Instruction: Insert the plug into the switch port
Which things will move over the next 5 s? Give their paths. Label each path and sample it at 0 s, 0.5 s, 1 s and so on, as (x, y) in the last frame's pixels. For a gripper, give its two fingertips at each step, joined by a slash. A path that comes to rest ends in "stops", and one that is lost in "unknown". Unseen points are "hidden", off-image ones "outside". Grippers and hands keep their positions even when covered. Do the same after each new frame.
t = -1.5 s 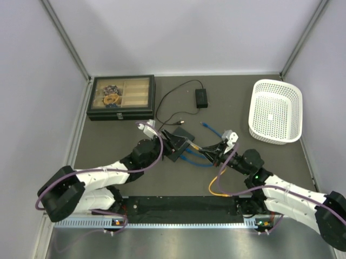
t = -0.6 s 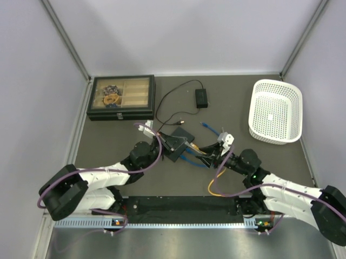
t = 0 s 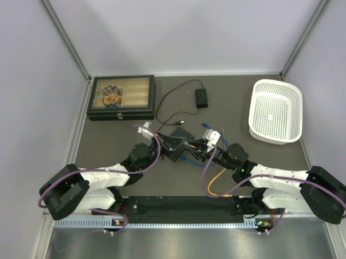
gray ethernet cable: (215, 149) (215, 152) (215, 154) (215, 155) (217, 153) (219, 150) (219, 154) (217, 156) stops
robot's left gripper: (185, 139)/(185, 139) (184, 138)/(184, 138) (171, 138)/(181, 135) (160, 145)/(175, 150) (157, 146)/(173, 151) (160, 143)/(175, 148) (160, 144)/(175, 149) (161, 144)/(176, 149) stops
robot's right gripper: (185, 146)/(187, 143) (185, 142)/(185, 141) (186, 149)/(187, 148) (184, 161)/(185, 160) (189, 154)/(190, 153) (199, 149)/(199, 148) (189, 161)/(190, 160) (183, 161)/(183, 160) (182, 163)/(183, 162) (183, 164)/(184, 163) (185, 164)/(186, 163)

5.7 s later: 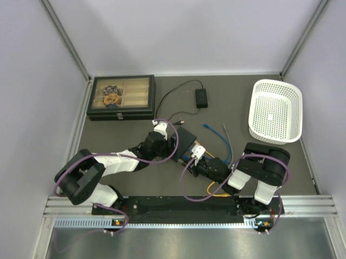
robot's left gripper: (163, 146)/(177, 150) (164, 147)/(178, 150) (164, 147)/(178, 148) (166, 146)/(178, 146) (166, 146)/(179, 145) (167, 146)/(180, 145) (166, 147)/(179, 147) (163, 146)/(178, 147) (162, 145)/(178, 147) (159, 136)/(176, 138) (154, 130)/(171, 132)
robot's right gripper: (183, 162)/(183, 161) (182, 162)/(183, 161) (182, 162)/(182, 161) (181, 161)/(182, 160) (181, 159)/(182, 159) (182, 159)/(183, 158) (181, 159)/(182, 158) (178, 161)/(180, 158) (175, 158)/(180, 151) (196, 144)/(204, 137) (204, 149)/(210, 145)

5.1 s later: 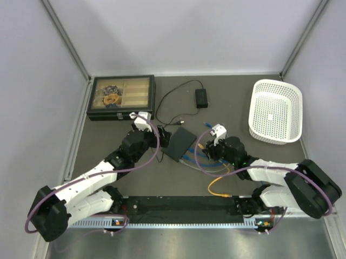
yellow ethernet cable: (218, 172) (218, 171) (218, 170) (217, 170) (217, 170) (217, 170) (218, 170) (219, 169) (223, 166) stops
robot's left gripper: (154, 130)/(171, 133) (162, 134)/(178, 139) (170, 144)/(184, 149) (173, 146)/(186, 151) (174, 143)/(187, 147) (176, 138)/(190, 141) (176, 138)/(190, 140) (178, 136)/(191, 139) (186, 134)/(196, 137) (193, 135)/(193, 135) (192, 139)/(192, 139)
robot's right gripper: (203, 149)/(209, 145) (203, 148)/(204, 148) (210, 134)/(210, 134) (207, 141)/(210, 139) (202, 147)/(205, 144) (201, 147)/(203, 144) (199, 148)/(201, 145) (197, 145)/(197, 145) (195, 142)/(195, 142) (194, 143)/(194, 142) (193, 146)/(196, 143)

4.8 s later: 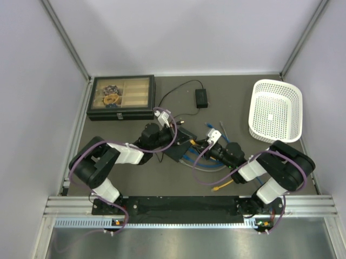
robot's left gripper: (191, 137)/(192, 137) (193, 138)/(193, 138) (193, 138)/(193, 138) (192, 138)/(192, 138) (178, 133)/(188, 131) (170, 133)/(182, 136) (169, 135)/(182, 138) (171, 136)/(182, 139) stops

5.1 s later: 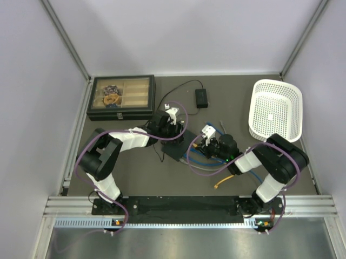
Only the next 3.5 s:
robot's left gripper: (173, 136)/(184, 140) (173, 136)/(184, 140) (174, 135)/(184, 139) (175, 133)/(185, 137) (174, 131)/(186, 135) (168, 120)/(182, 124) (142, 100)/(162, 100) (96, 120)/(118, 116)
robot's right gripper: (197, 146)/(197, 145) (196, 145)/(196, 145) (195, 144)/(195, 144) (195, 142)/(195, 142) (194, 142)/(195, 141) (194, 141)/(199, 135) (213, 127)/(231, 121) (251, 134)/(273, 135)

